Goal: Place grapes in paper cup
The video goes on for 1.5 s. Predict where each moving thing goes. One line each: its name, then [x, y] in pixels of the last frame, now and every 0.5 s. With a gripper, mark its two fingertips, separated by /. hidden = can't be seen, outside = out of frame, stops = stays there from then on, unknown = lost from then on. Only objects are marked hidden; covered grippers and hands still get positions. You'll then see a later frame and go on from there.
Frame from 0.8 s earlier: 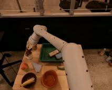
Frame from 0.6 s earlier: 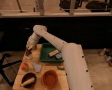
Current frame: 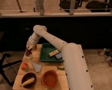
robot's right gripper: [28, 48]/[27, 48] [30, 50]/[25, 46] [32, 52]/[24, 43] [32, 52]/[24, 43]

